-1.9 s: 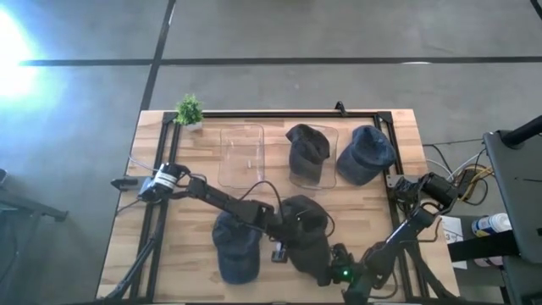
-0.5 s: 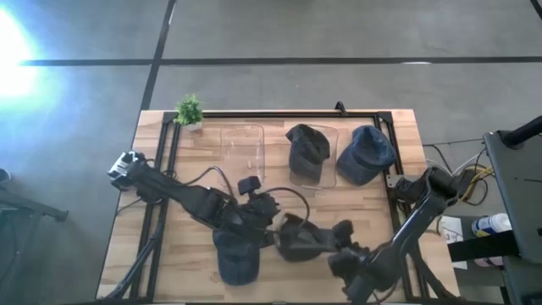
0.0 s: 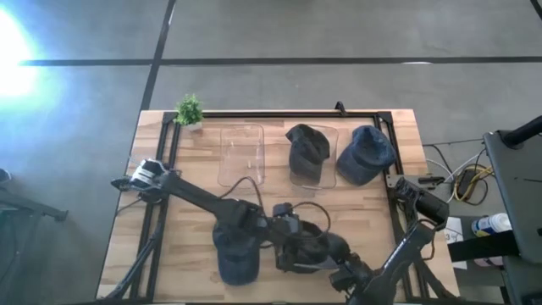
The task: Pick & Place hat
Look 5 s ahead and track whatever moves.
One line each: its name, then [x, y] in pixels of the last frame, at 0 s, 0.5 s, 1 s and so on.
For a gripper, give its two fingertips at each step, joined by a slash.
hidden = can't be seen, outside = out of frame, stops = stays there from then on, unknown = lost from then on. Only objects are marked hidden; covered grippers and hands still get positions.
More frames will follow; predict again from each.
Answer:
robot's left gripper: [304, 239]/[304, 243] [311, 261]/[310, 264] [304, 222]/[305, 226] [278, 225]/[279, 228] [289, 247]/[290, 250] [312, 250]/[313, 253] [320, 261]/[320, 264] [312, 258]/[313, 261] [312, 247]/[313, 250] [315, 243]/[316, 246] [295, 236]/[295, 239]
robot's right gripper: [334, 247]/[334, 247] [330, 243]/[330, 243] [339, 248]/[339, 247] [340, 253]/[339, 252] [340, 250]/[340, 249] [333, 248]/[332, 247] [331, 248]/[331, 248] [335, 246]/[333, 241] [348, 272]/[344, 261] [342, 257]/[349, 244] [310, 257]/[317, 247]

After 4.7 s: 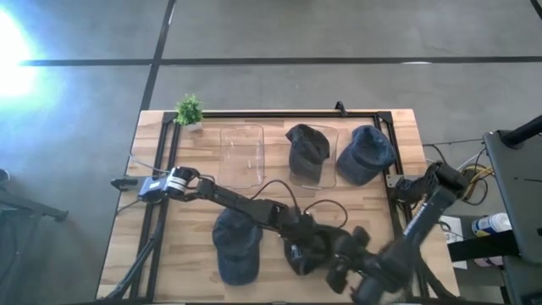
black baseball cap: [317, 248] [317, 247] [317, 246] [316, 246] [316, 247] [316, 247] [319, 247] [321, 243] [323, 228] [321, 159] [310, 142]
robot's left gripper: [306, 240]/[307, 243] [291, 233]/[291, 237] [271, 242]/[271, 246] [265, 239]/[265, 242] [265, 240]/[265, 243] [265, 240]/[265, 244] [265, 240]/[265, 244] [266, 240]/[266, 243] [270, 233]/[270, 236] [265, 205]/[267, 209] [264, 201]/[265, 204]
robot's right gripper: [323, 257]/[331, 245] [317, 264]/[323, 253] [323, 280]/[323, 266] [310, 274]/[309, 260] [307, 277]/[303, 264] [312, 276]/[307, 264] [318, 270]/[316, 261] [314, 268]/[314, 268] [317, 222]/[317, 221] [326, 136]/[326, 136] [314, 132]/[314, 132]

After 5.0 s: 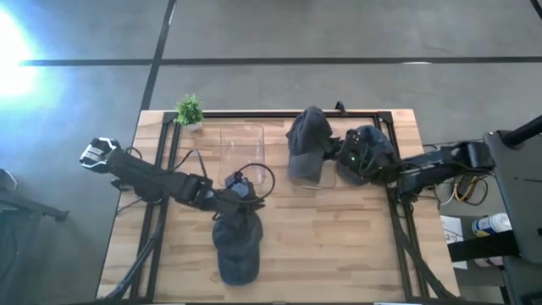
black baseball cap: [310, 142] [310, 150] [310, 157] [310, 164] [306, 176] [302, 188] [299, 189] [297, 190] [303, 184] [311, 176] [319, 168]
clear plastic bin: [313, 157] [317, 159] [321, 161] stops
robot's left gripper: [264, 201]/[265, 204] [261, 202]/[262, 205] [261, 202]/[262, 205] [262, 201]/[263, 205] [294, 177]/[295, 180] [299, 182]/[300, 185] [298, 182]/[298, 185] [299, 181]/[300, 184] [297, 186]/[297, 190] [283, 185]/[284, 189] [281, 187]/[281, 191]
robot's right gripper: [314, 132]/[314, 132] [315, 145]/[315, 145] [323, 155]/[325, 158] [340, 155]/[346, 158] [333, 156]/[341, 155] [326, 187]/[332, 182] [314, 195]/[319, 189] [305, 199]/[313, 192] [311, 181]/[311, 181] [334, 151]/[334, 151] [331, 154]/[331, 154]

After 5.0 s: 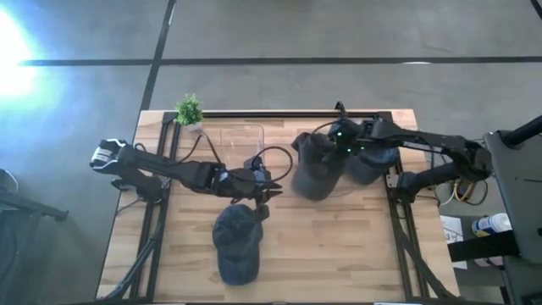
black baseball cap: [319, 168] [315, 166] [312, 164] [305, 170] [303, 170] [304, 171] [304, 171] stops
black baseball cap: [313, 158] [309, 160] [306, 162] [298, 166] stops
clear plastic bin: [324, 163] [323, 164] [321, 165] [313, 170] stops
robot's left gripper: [281, 187]/[281, 191] [280, 182]/[281, 186] [279, 178]/[280, 182] [279, 177]/[280, 180] [275, 175]/[276, 178] [277, 185]/[278, 189] [282, 178]/[283, 181] [283, 176]/[284, 179] [259, 187]/[260, 191] [224, 226]/[223, 230] [214, 245]/[213, 249]
robot's right gripper: [331, 154]/[331, 154] [328, 145]/[329, 143] [317, 159]/[320, 152] [318, 164]/[321, 156] [325, 160]/[328, 151] [318, 173]/[320, 165] [317, 168]/[320, 160] [325, 168]/[328, 160] [329, 168]/[333, 160] [311, 223]/[315, 216] [287, 276]/[293, 271]

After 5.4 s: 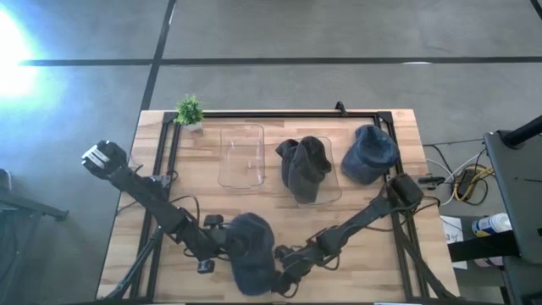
blue baseball cap: [252, 253] [246, 256] [241, 258] [238, 252] [232, 249] [238, 248] [251, 227] [260, 226] [264, 252] [269, 258] [271, 258]
robot's left gripper: [227, 250]/[227, 254] [229, 251]/[229, 255] [227, 274]/[226, 277] [222, 257]/[222, 261] [207, 232]/[208, 235] [224, 244]/[225, 247] [227, 242]/[228, 245] [218, 205]/[219, 209] [225, 225]/[227, 227] [233, 248]/[235, 250] [264, 255]/[265, 258]
robot's right gripper: [273, 292]/[279, 288] [260, 295]/[266, 291] [260, 267]/[267, 264] [263, 267]/[270, 265] [260, 261]/[267, 259] [250, 249]/[256, 247] [255, 251]/[255, 250] [283, 228]/[283, 228] [288, 264]/[288, 264] stops

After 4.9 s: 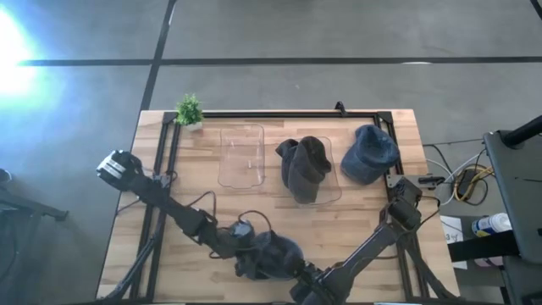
blue baseball cap: [270, 258] [275, 258] [277, 258] [278, 257] [279, 257] [279, 256] [279, 256] [278, 255] [265, 238] [238, 186] [231, 151]
robot's left gripper: [261, 254]/[261, 257] [282, 261]/[282, 264] [274, 257]/[275, 261] [269, 254]/[269, 257] [248, 253]/[248, 257] [245, 253]/[245, 257] [259, 269]/[259, 273] [262, 273]/[262, 277] [245, 265]/[245, 269] [192, 204]/[193, 208] [195, 180]/[196, 184]
robot's right gripper: [291, 265]/[291, 265] [290, 263]/[290, 263] [290, 265]/[289, 265] [293, 271]/[290, 267] [300, 288]/[297, 276] [275, 293]/[276, 280] [274, 279]/[277, 267] [277, 275]/[277, 264] [275, 270]/[275, 269] [232, 171]/[232, 171] [222, 147]/[222, 147]

